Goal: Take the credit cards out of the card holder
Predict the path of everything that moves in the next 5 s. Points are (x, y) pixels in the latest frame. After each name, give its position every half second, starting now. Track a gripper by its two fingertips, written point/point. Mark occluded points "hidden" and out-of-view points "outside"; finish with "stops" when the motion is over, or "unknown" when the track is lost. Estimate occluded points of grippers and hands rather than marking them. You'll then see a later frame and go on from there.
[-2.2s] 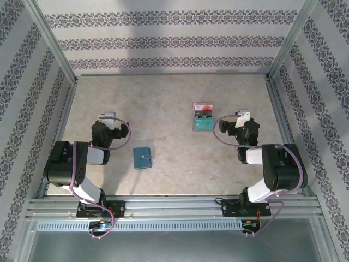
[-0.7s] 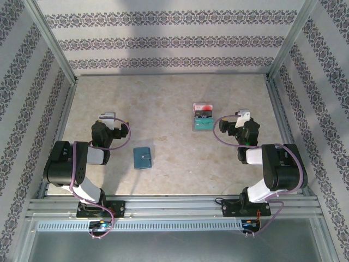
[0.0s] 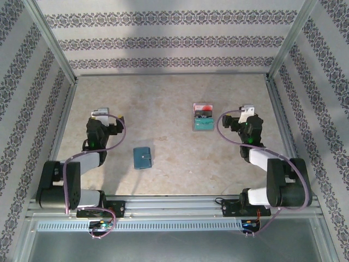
blue card holder: (142, 158) (142, 158) (142, 158) (142, 158) (145, 156) (149, 154) (154, 150) (159, 144) (162, 141) (164, 139) (171, 131)
robot's left gripper: (100, 116)/(119, 116) (106, 125)/(125, 120) (119, 149)/(134, 145) (130, 162)/(139, 160) (134, 164)/(142, 162) (143, 157)/(144, 157) (149, 154)/(149, 154) (153, 149)/(153, 149) (157, 146)/(157, 146) (157, 145)/(160, 144) (148, 133)/(160, 134)
robot's right gripper: (227, 113)/(246, 113) (223, 110)/(243, 112) (208, 121)/(227, 122) (198, 128)/(217, 130) (192, 127)/(210, 131) (180, 133)/(198, 135) (166, 137)/(181, 140) (158, 138)/(170, 141) (158, 137)/(166, 138) (162, 134)/(164, 134) (173, 124)/(174, 125)

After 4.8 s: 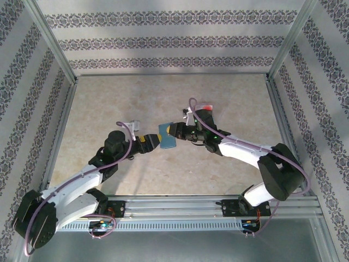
blue card holder: (167, 135) (177, 125) (176, 124) (174, 123) (172, 124) (166, 129) stops
robot's left gripper: (151, 138)/(161, 137) (154, 129)/(166, 132) (170, 128)/(175, 132) (174, 129)/(175, 132) (174, 131)/(174, 131) (165, 136)/(166, 137) stops
robot's right gripper: (168, 130)/(169, 130) (178, 119)/(179, 119) (176, 118)/(177, 119) (173, 117)/(174, 118) (173, 117)/(175, 118) (178, 120)/(187, 120) (178, 128)/(187, 127) (167, 130)/(175, 130) (167, 130)/(173, 130) (170, 129)/(172, 129) (174, 129)/(174, 129)

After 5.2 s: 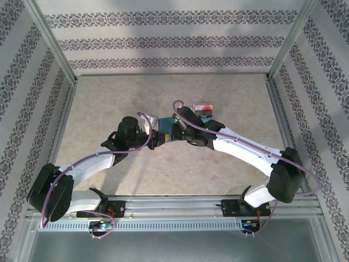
robot's left gripper: (167, 136)/(168, 136) (168, 135)/(169, 136) (167, 133)/(168, 134) (168, 131)/(169, 132) (169, 132)/(170, 134) (169, 134)/(170, 136) (171, 132)/(171, 133) (169, 129)/(172, 132) (170, 130)/(175, 133) stops
robot's right gripper: (176, 130)/(176, 130) (188, 128)/(190, 129) (181, 127)/(195, 126) (176, 128)/(189, 124) (178, 128)/(182, 126) (181, 128)/(184, 126) (178, 127)/(180, 125) (180, 128)/(180, 128) (180, 129)/(181, 129) stops

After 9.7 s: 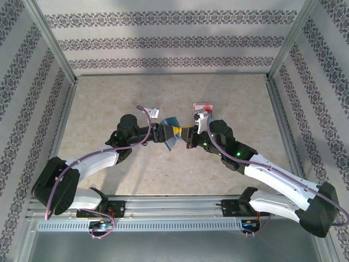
blue card holder: (171, 133) (173, 133) (175, 133) (181, 131) (185, 128) (183, 128) stops
robot's right gripper: (180, 129)/(180, 129) (184, 127)/(185, 127) (181, 132)/(186, 130) (189, 129)/(189, 129) (191, 127)/(191, 127) (189, 127)/(189, 127) (182, 128)/(188, 128) (176, 132)/(187, 129) (175, 133)/(187, 129) (176, 136)/(186, 131) (178, 134)/(186, 131)

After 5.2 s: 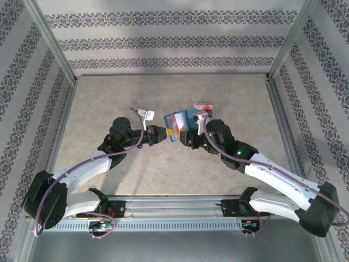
blue card holder: (182, 125) (182, 124) (179, 124) (180, 125) (176, 131) (180, 145) (178, 150) (176, 152) stops
robot's left gripper: (172, 131)/(172, 131) (172, 130)/(174, 131) (173, 130)/(176, 131) (174, 130)/(175, 130) (166, 136)/(167, 136) (172, 149)/(173, 149) (166, 151)/(171, 151) (150, 146)/(160, 146) (152, 143)/(159, 143) (160, 151)/(166, 151) (162, 153)/(166, 153)
robot's right gripper: (180, 132)/(187, 130) (184, 130)/(186, 130) (181, 131)/(183, 130) (181, 132)/(188, 130) (199, 130)/(210, 131) (193, 134)/(201, 134) (184, 143)/(188, 143) (183, 144)/(186, 145) (180, 145)/(182, 145) (178, 150)/(182, 151) (176, 152)/(180, 153)

